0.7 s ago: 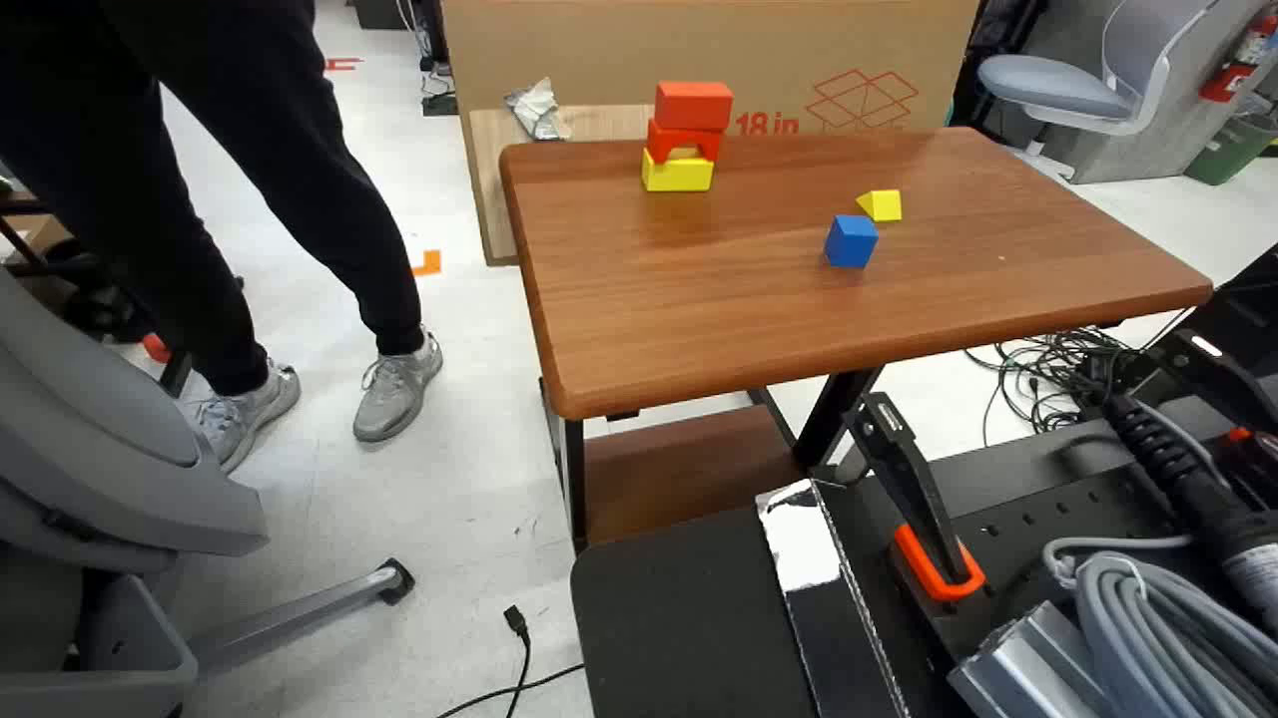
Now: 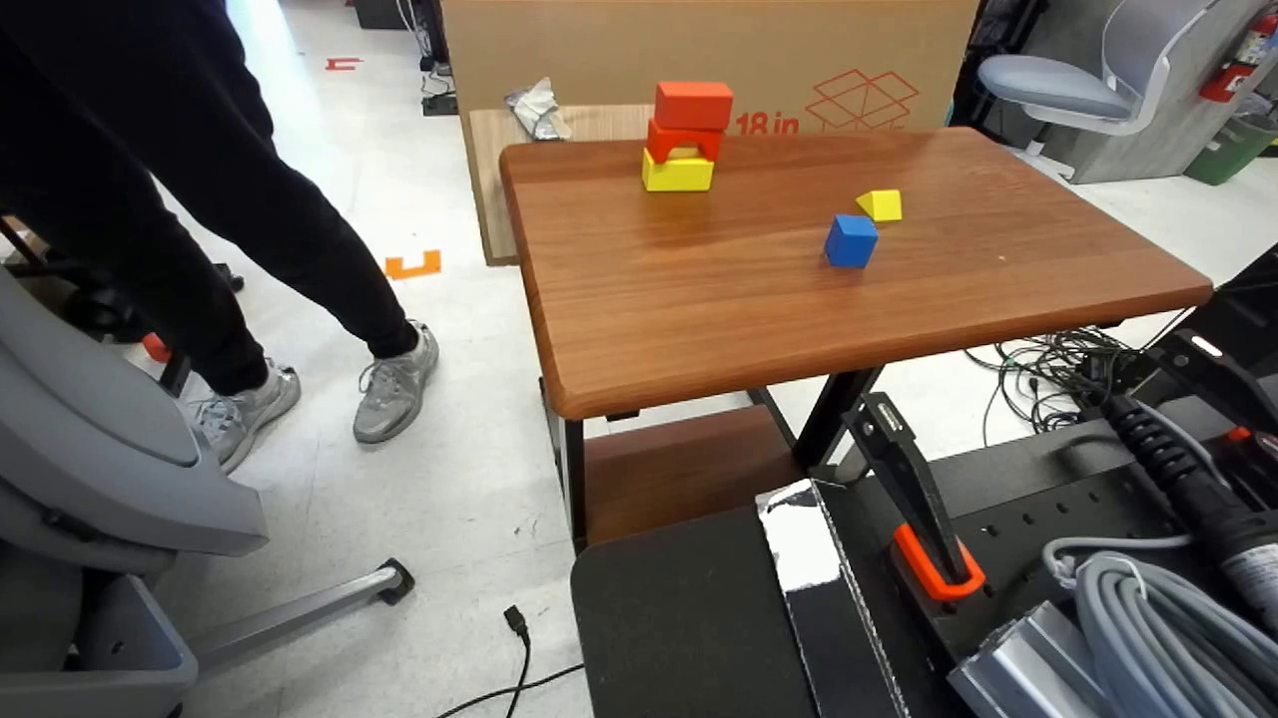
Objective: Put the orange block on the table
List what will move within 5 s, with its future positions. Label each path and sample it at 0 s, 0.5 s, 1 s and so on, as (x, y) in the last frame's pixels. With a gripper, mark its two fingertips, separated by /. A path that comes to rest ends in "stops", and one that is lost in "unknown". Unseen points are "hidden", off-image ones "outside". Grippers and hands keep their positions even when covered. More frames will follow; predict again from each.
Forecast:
gripper: outside outside outside outside outside (781, 29)/(677, 50) (767, 36)/(663, 48) (767, 71)/(666, 82) (759, 86)/(662, 98) (736, 110)/(670, 119) (736, 78)/(671, 89)

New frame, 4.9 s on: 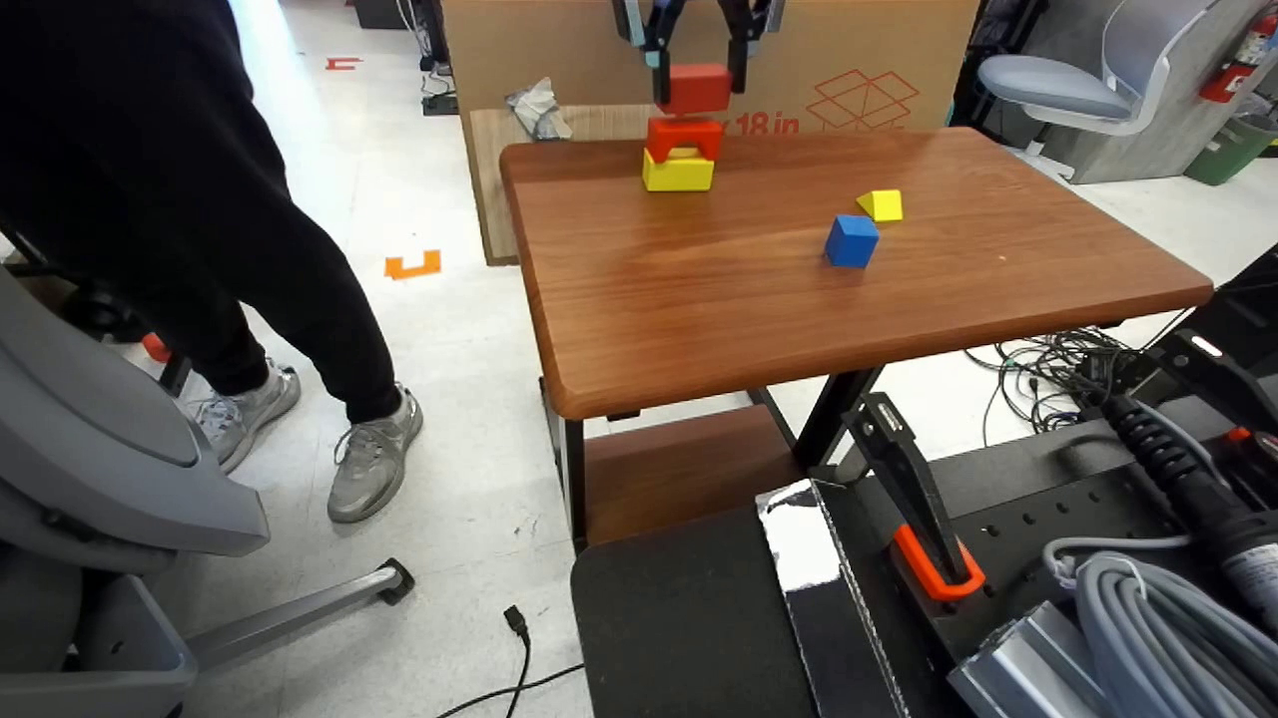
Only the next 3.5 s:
orange rectangular block: (695, 88) (726, 105) (756, 123) (773, 173) (756, 215) (740, 253) stops
gripper: (732, 93)/(667, 103) (755, 53)/(691, 77) (794, 101)/(727, 135) (833, 176)/(767, 212) (823, 225)/(760, 258) (783, 247)/(721, 276) (785, 239)/(700, 277) (817, 117)/(717, 150)

